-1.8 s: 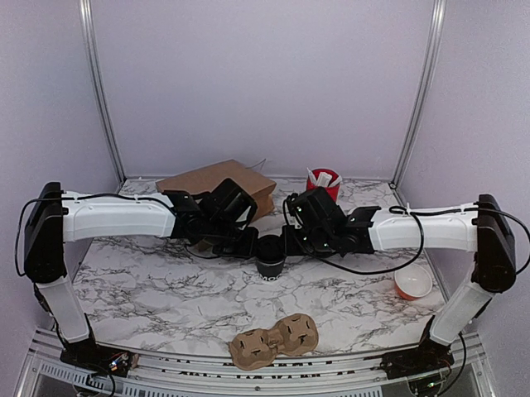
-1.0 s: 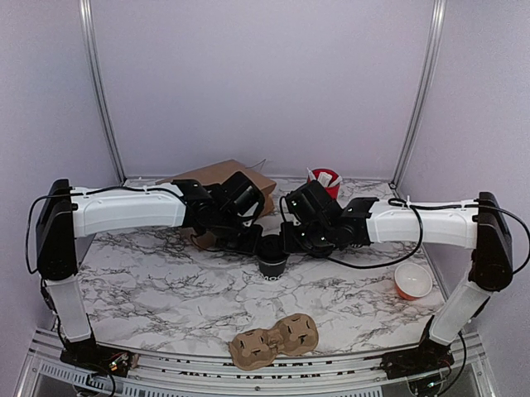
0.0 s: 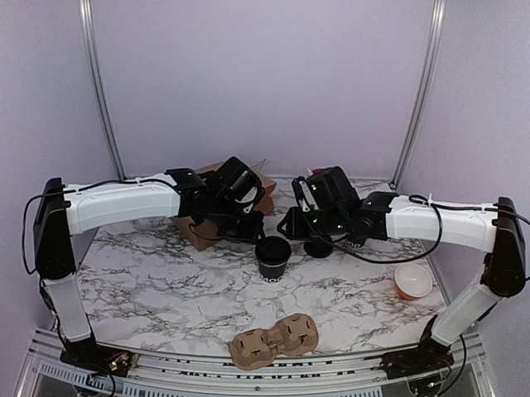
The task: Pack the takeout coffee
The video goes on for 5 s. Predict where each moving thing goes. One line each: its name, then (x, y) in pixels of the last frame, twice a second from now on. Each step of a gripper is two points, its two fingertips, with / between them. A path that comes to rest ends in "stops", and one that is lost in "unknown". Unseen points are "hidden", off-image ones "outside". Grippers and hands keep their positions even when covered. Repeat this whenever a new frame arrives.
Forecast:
robot's right gripper: (279, 227)/(286, 228) (284, 226)/(284, 226) (277, 220)/(277, 220) (273, 224)/(273, 224) (278, 241)/(278, 241) (279, 216)/(279, 216) (278, 242)/(278, 242) (277, 221)/(277, 221) (276, 238)/(276, 238) (280, 230)/(280, 230) (278, 247)/(278, 247)

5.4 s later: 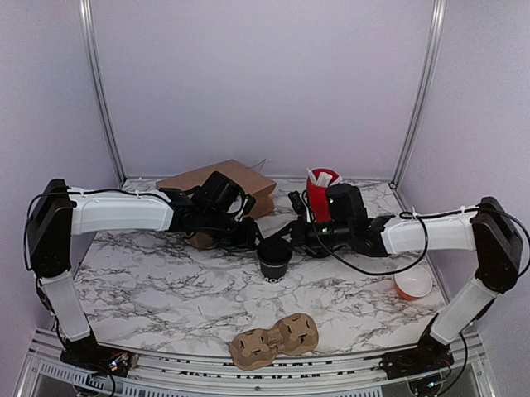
robot's left gripper: (255, 249)/(265, 247) (256, 248)/(265, 247) (255, 248)/(265, 247) (255, 248)/(265, 247) (255, 248)/(265, 247) (256, 248)/(265, 247) (257, 248)/(266, 247) (257, 248)/(266, 247) (259, 245)/(269, 244) (266, 228)/(270, 227) (282, 231)/(282, 231)
robot's right gripper: (270, 240)/(270, 240) (269, 253)/(269, 253) (272, 227)/(272, 227) (272, 237)/(272, 237) (280, 221)/(280, 221) (275, 250)/(276, 250) (275, 225)/(275, 225) (276, 250)/(276, 250) (280, 228)/(280, 228) (284, 221)/(284, 221) (280, 245)/(280, 245)

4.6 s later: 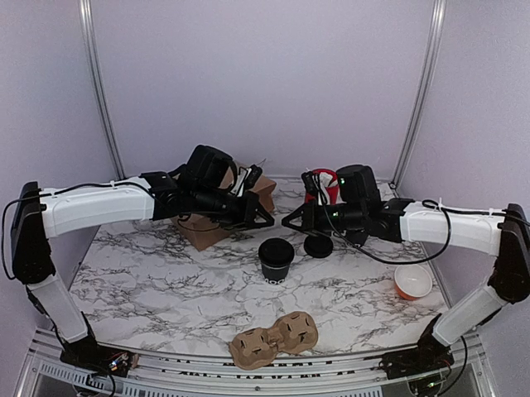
black lidded coffee cup: (276, 260) (276, 260) (277, 259) (277, 259) (277, 259) (276, 259) (275, 259) (275, 259) (276, 259) (288, 257) (329, 255)
robot's left gripper: (273, 224)/(273, 224) (284, 227)/(284, 227) (276, 251)/(276, 251) (273, 244)/(273, 244) (244, 214)/(260, 209) (197, 192)/(224, 188) (176, 192)/(203, 187) (173, 195)/(200, 190) (174, 196)/(201, 190) (175, 197)/(201, 191) (179, 201)/(204, 195)
robot's right gripper: (283, 223)/(283, 223) (281, 244)/(281, 244) (280, 246)/(280, 246) (280, 243)/(280, 243) (269, 221)/(290, 221) (264, 240)/(294, 231) (262, 252)/(290, 241) (263, 253)/(288, 243) (263, 255)/(289, 245) (269, 252)/(293, 243) (323, 244)/(348, 240)

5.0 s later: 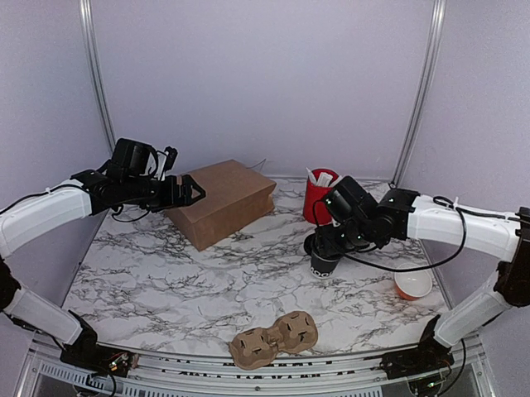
black lidded coffee cup: (326, 255) (374, 256) stops
brown paper bag: (216, 203) (216, 203) (216, 203) (216, 203) (216, 203) (216, 203) (215, 201) (197, 183) (197, 166) (206, 160) (215, 150)
robot's left gripper: (178, 200)/(204, 194) (181, 201)/(206, 195) (180, 201)/(206, 194) (168, 199)/(194, 187) (160, 207)/(173, 197) (170, 202)/(176, 196) (174, 201)/(174, 201) (162, 169)/(162, 169) (157, 146)/(157, 146) (157, 137)/(157, 137) (157, 139)/(157, 139)
robot's right gripper: (318, 244)/(342, 240) (368, 245)/(391, 246) (364, 244)/(395, 247) (365, 230)/(397, 233) (338, 188)/(367, 191) (324, 180)/(350, 182) (308, 182)/(333, 182) (291, 183)/(314, 185) (266, 175)/(286, 180) (258, 172)/(273, 180) (266, 172)/(267, 173)

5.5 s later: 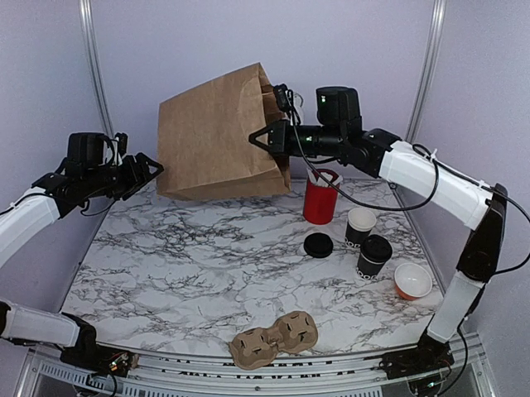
brown paper bag: (225, 139) (215, 164) (225, 186) (234, 209) (232, 217) stops
robot's left gripper: (145, 181)/(162, 168) (146, 194)/(165, 181) (180, 221)/(197, 210) (188, 229)/(203, 218) (166, 214)/(183, 202) (163, 204)/(182, 194) (163, 201)/(182, 190) (179, 272)/(201, 268) (201, 334)/(228, 347) (212, 339)/(239, 355) (211, 330)/(239, 350)
robot's right gripper: (251, 140)/(251, 140) (222, 157)/(222, 157) (223, 173)/(224, 173) (201, 182)/(212, 179) (186, 184)/(208, 177) (218, 168)/(249, 153) (289, 238)/(317, 221) (299, 315)/(327, 301) (296, 350)/(325, 337) (284, 348)/(315, 335) (275, 339)/(309, 327)

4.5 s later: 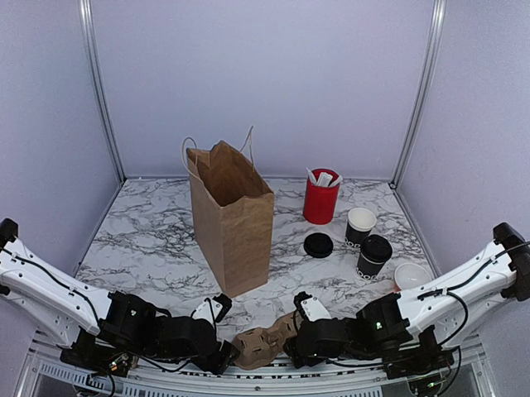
cardboard cup carrier: (272, 340) (266, 341) (262, 337) (257, 328) (264, 313) (272, 297) (275, 284) (275, 272) (277, 262) (281, 258) (293, 272)
robot's left gripper: (212, 339)/(239, 355) (211, 330)/(239, 350) (212, 326)/(238, 353) (213, 314)/(236, 350) (213, 300)/(231, 342) (213, 286)/(224, 330) (219, 253)/(228, 287) (227, 248)/(233, 273) (232, 247)/(238, 268) (238, 256)/(240, 261) (249, 268)/(249, 268)
robot's right gripper: (284, 348)/(315, 335) (275, 339)/(309, 327) (278, 335)/(304, 326) (272, 322)/(297, 313) (282, 306)/(307, 301) (289, 291)/(313, 290) (296, 269)/(318, 271) (297, 260)/(319, 264) (299, 255)/(320, 261) (300, 254)/(321, 260) (303, 258)/(333, 266)

